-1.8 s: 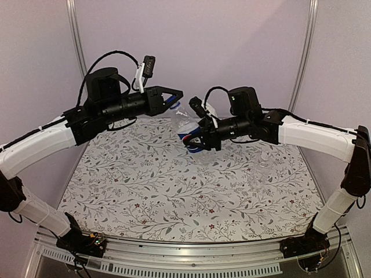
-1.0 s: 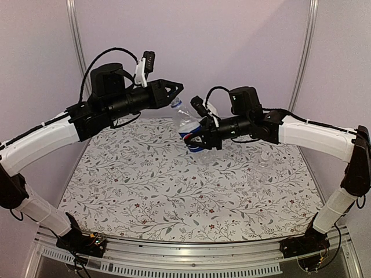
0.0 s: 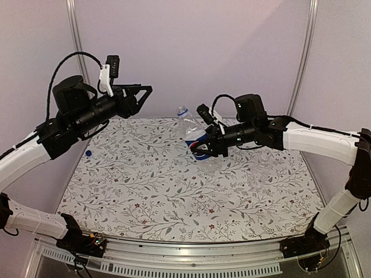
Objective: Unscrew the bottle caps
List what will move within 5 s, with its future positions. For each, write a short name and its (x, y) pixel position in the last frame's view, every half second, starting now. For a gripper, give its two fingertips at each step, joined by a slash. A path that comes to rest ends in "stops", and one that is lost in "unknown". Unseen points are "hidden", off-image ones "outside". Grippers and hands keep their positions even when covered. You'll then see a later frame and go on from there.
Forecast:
Pepsi bottle with blue label: (199, 141) (202, 139) (204, 138) (202, 137) (201, 138) (198, 145) (198, 147) (197, 149) (197, 150) (197, 151) (208, 142)
robot's left gripper: (140, 87)/(151, 89) (128, 97)/(144, 98) (103, 118)/(120, 116) (90, 130)/(105, 127) (83, 149)/(94, 146) (83, 150)/(91, 148) (86, 150)/(93, 149) (88, 152)/(93, 151) (89, 152)/(92, 152) (92, 152)/(92, 152) (118, 145)/(118, 145)
robot's right gripper: (192, 149)/(193, 143) (194, 145)/(196, 139) (196, 144)/(199, 139) (194, 143)/(197, 138) (193, 144)/(196, 138) (191, 151)/(193, 146) (190, 153)/(193, 148) (190, 155)/(192, 150) (190, 157)/(192, 152) (190, 157)/(192, 152) (201, 147)/(203, 143)

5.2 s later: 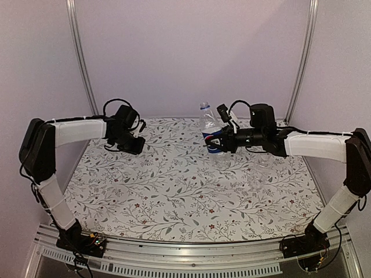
Pepsi bottle with blue label: (214, 138) (218, 135) (219, 137) (214, 143) (200, 151) (192, 155) (192, 155) (188, 154) (171, 150) (153, 145) (151, 145)
blue bottle cap: hidden hidden hidden (152, 173) (152, 173) (152, 173) (152, 173) (152, 173) (152, 173) (150, 177) (147, 187)
robot's left gripper: (140, 151)/(140, 151) (158, 174)/(158, 174) (153, 169)/(164, 173) (158, 136)/(170, 140) (171, 122)/(177, 126) (179, 124)/(183, 125) (180, 124)/(182, 125) (179, 124)/(181, 125) (161, 122)/(166, 124) (147, 120)/(153, 121) (148, 120)/(153, 121)
robot's right gripper: (206, 142)/(209, 138) (211, 138)/(214, 134) (212, 141)/(215, 138) (208, 150)/(211, 145) (190, 158)/(192, 153) (185, 162)/(186, 157) (185, 162)/(186, 157) (183, 164)/(186, 155) (183, 162)/(191, 148) (187, 160)/(197, 146) (191, 161)/(201, 147)

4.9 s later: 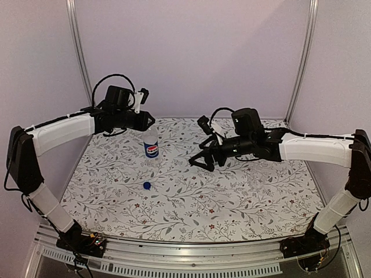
blue bottle cap: (147, 185) (147, 193) stops
clear unlabeled plastic bottle: (260, 171) (260, 171) (260, 171) (260, 171) (260, 171) (260, 171) (259, 172) (251, 169) (226, 158) (201, 154) (194, 150)
white bottle cap: hidden hidden hidden (265, 156) (265, 156) hidden hidden hidden (238, 138) (216, 132) (209, 128)
robot's left gripper: (148, 120)/(153, 121) (147, 121)/(153, 122) (141, 119)/(155, 122) (132, 108)/(152, 112) (119, 102)/(139, 105) (118, 108)/(138, 111) (118, 108)/(138, 111) (124, 107)/(142, 112) (147, 114)/(161, 127) (167, 126)/(177, 148) (183, 140)/(191, 164)
robot's right gripper: (190, 161)/(200, 147) (192, 161)/(202, 147) (194, 161)/(205, 148) (217, 142)/(237, 132) (253, 142)/(271, 139) (260, 154)/(271, 151) (262, 156)/(269, 155) (256, 151)/(262, 150) (230, 135)/(235, 133) (212, 132)/(215, 130) (205, 132)/(207, 130)

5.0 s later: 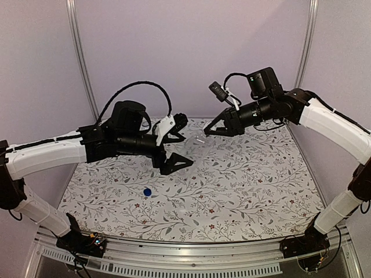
clear unlabeled plastic bottle: (193, 150) (192, 146) (190, 147) (188, 148) (188, 148) (190, 147) (190, 148) (193, 157) (193, 165) (191, 150) (189, 141)
white bottle cap: (208, 128) (205, 123) (203, 124) (198, 124) (195, 119) (194, 116) (195, 117) (197, 123) (197, 129) (192, 117) (191, 109)
robot's left gripper: (184, 141)/(192, 164) (189, 147)/(196, 163) (190, 151)/(195, 163) (189, 151)/(195, 162) (189, 149)/(195, 158) (189, 148)/(196, 156) (190, 150)/(196, 158) (197, 162)/(195, 173) (198, 168)/(195, 177) (193, 150)/(196, 159) (189, 142)/(197, 148)
robot's right gripper: (205, 132)/(207, 129) (203, 129)/(205, 126) (201, 130)/(203, 128) (194, 128)/(200, 123) (188, 117)/(194, 114) (187, 115)/(189, 114) (187, 117)/(189, 115) (194, 130)/(189, 125) (197, 133)/(189, 128) (193, 114)/(191, 104) (182, 97)/(195, 92)

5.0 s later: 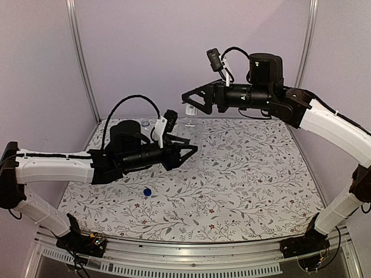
clear unlabeled plastic bottle: (189, 141) (188, 139) (188, 140) (190, 148) (193, 160) (190, 149) (188, 140) (186, 139) (183, 140) (186, 148) (187, 156)
white bottle cap: (191, 109) (191, 107) (191, 109) (195, 116) (198, 126) (195, 117) (191, 109) (191, 108) (190, 109) (189, 115) (190, 122)
robot's left gripper: (190, 143)/(197, 148) (189, 141)/(196, 146) (187, 141)/(195, 147) (193, 150)/(196, 158) (197, 165)/(194, 173) (193, 151)/(196, 158) (189, 142)/(196, 147) (186, 141)/(194, 146) (184, 142)/(191, 148) (190, 151)/(192, 160) (191, 158)/(190, 167)
robot's right gripper: (183, 98)/(195, 92) (179, 108)/(190, 105) (180, 109)/(185, 108) (187, 119)/(187, 115) (196, 133)/(189, 127) (195, 110)/(195, 98) (180, 101)/(195, 97) (182, 108)/(191, 106) (181, 110)/(186, 108) (186, 119)/(185, 114) (192, 125)/(185, 115)

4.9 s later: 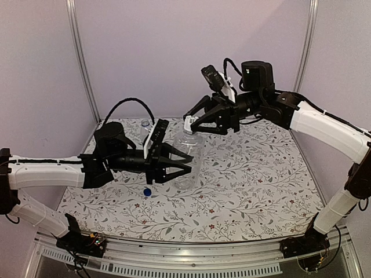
clear unlabeled plastic bottle: (187, 158) (184, 145) (181, 140) (181, 139) (182, 141) (186, 150) (189, 154) (188, 156) (188, 154) (184, 147) (182, 143)
white bottle cap: (191, 123) (186, 114) (183, 108) (184, 107) (185, 109) (189, 117) (191, 121) (191, 123) (191, 121) (187, 115) (185, 113)
robot's left gripper: (191, 159)/(190, 168) (185, 147)/(190, 154) (183, 141)/(189, 147) (181, 141)/(188, 146) (182, 141)/(189, 147) (191, 154)/(192, 163) (193, 158)/(193, 168) (192, 159)/(192, 168) (191, 155)/(192, 164) (185, 147)/(190, 154) (181, 144)/(187, 150)
robot's right gripper: (192, 127)/(185, 119) (187, 105)/(192, 95) (177, 98)/(192, 93) (175, 107)/(183, 105) (176, 108)/(181, 106) (185, 121)/(182, 116) (189, 124)/(184, 118) (190, 125)/(184, 117) (192, 126)/(184, 114) (183, 110)/(187, 102) (179, 97)/(189, 95)

